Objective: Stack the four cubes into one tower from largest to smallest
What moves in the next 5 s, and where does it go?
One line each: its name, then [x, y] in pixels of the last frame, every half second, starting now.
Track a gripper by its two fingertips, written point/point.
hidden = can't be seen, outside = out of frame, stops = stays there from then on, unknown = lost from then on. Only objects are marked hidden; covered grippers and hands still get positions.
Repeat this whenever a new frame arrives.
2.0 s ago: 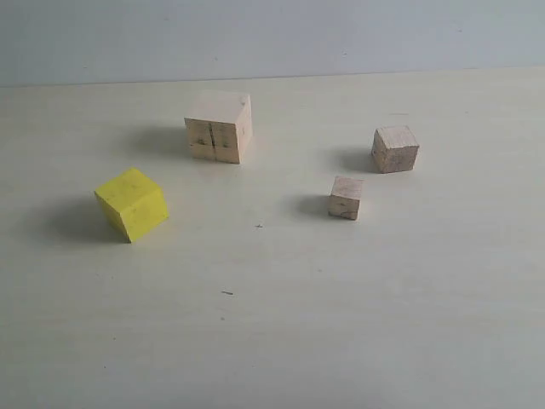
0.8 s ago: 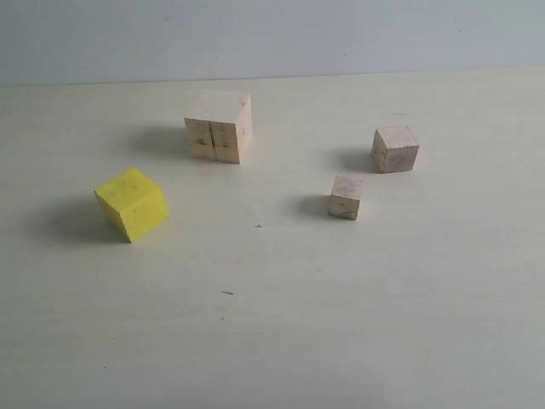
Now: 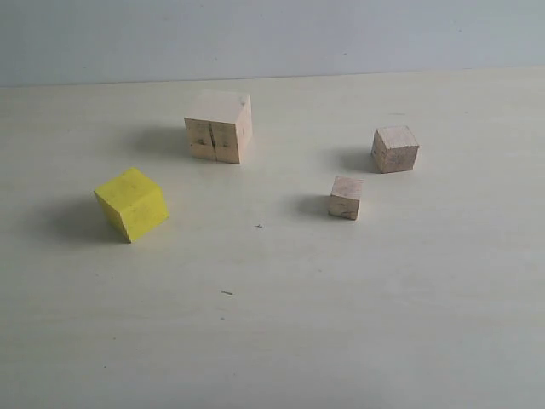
robot's left gripper: outside outside outside outside outside outside outside [9, 97]/[97, 113] [143, 68]/[212, 82] [179, 88]/[241, 103] [190, 98]/[250, 111]

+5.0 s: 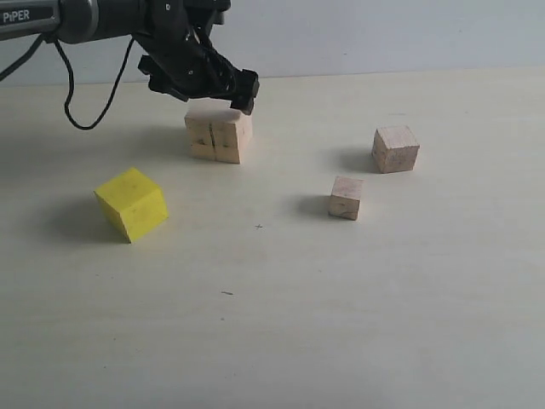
large wooden cube: [219, 126] [219, 126] [215, 125] [220, 93] [238, 114] [234, 169] [245, 200] stops
robot's left gripper: [189, 97]/[249, 110] [195, 113]/[253, 125] [194, 115]/[243, 126] [195, 82]/[254, 83] [215, 96]/[283, 103] [204, 162]/[273, 165] [218, 192]/[284, 192] [221, 197]/[285, 198] [220, 199]/[284, 201] [218, 192]/[287, 197] [218, 166]/[290, 173]

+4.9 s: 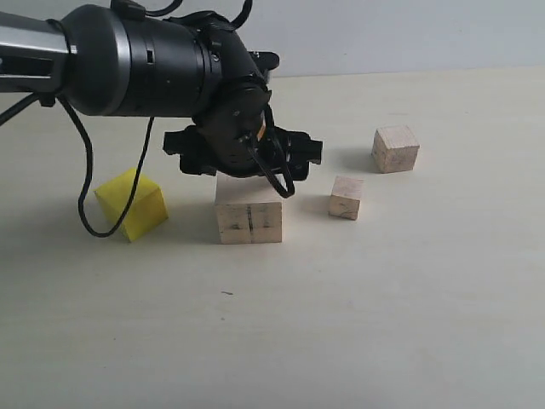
yellow cube: [131, 204] [131, 204] [131, 204] [131, 204] [131, 204] [131, 203] [132, 201] [128, 167] [180, 131] [220, 132] [228, 142]
robot's left gripper: [218, 170]/[290, 175] [163, 125]/[236, 152] [84, 169]/[149, 200] [80, 165]/[138, 192] [105, 181]/[156, 208] [113, 185]/[158, 218] [121, 199]/[152, 223] [101, 158]/[146, 169] [159, 130]/[211, 136] [195, 127]/[249, 138] [205, 148]/[260, 151]

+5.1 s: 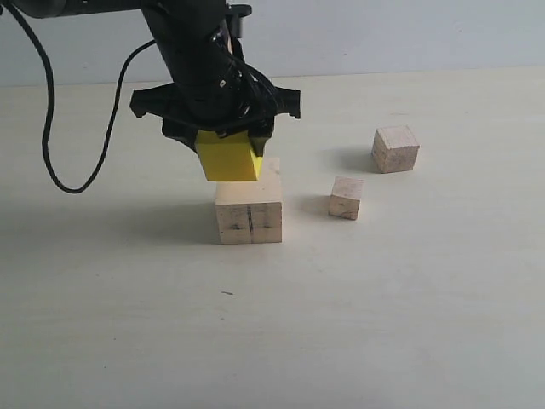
yellow cube: [229, 144] [246, 164] [247, 157] [247, 153] [244, 161] stops
robot's left gripper: [207, 150]/[262, 151] [222, 172]/[278, 172] [228, 161]/[283, 160] [222, 164]/[277, 163] [219, 168]/[273, 167] [222, 171]/[275, 169] [221, 173]/[275, 172] [222, 174]/[276, 173] [208, 179]/[287, 177] [180, 103]/[268, 109] [110, 52]/[206, 79]

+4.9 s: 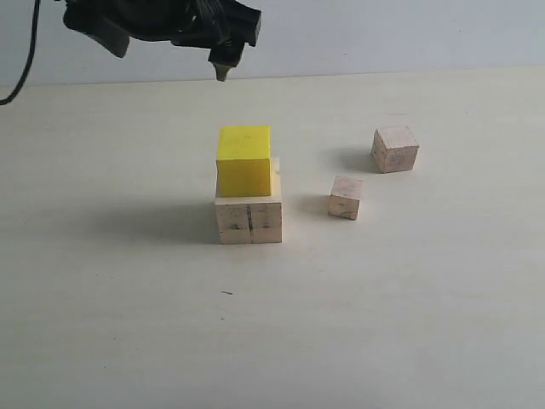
robot's left gripper: [125, 49]/[221, 72] [38, 63]/[141, 100] [3, 94]/[102, 140] outside/[55, 216] outside outside outside stops
robot's right gripper: outside outside outside outside outside outside outside [536, 136]/[536, 136] [425, 119]/[480, 115] [369, 131]/[425, 121] [371, 155]/[424, 145]

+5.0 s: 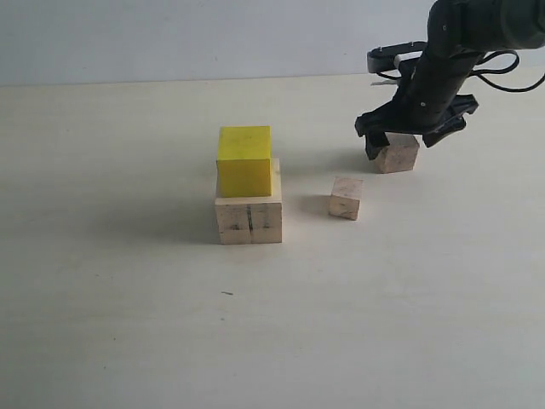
medium wooden cube: [395, 149] [390, 105] [385, 62] [327, 58] [273, 112] [244, 108] [234, 102] [240, 114] [243, 122] [244, 127] [244, 127]
robot's right gripper: [371, 155]/[424, 145] [381, 155]/[416, 149] [371, 60]/[416, 58] [298, 64]/[353, 53] [234, 118]/[289, 109] [199, 103]/[253, 100] [205, 106]/[257, 104] [212, 113]/[264, 109] [219, 128]/[269, 124] stops

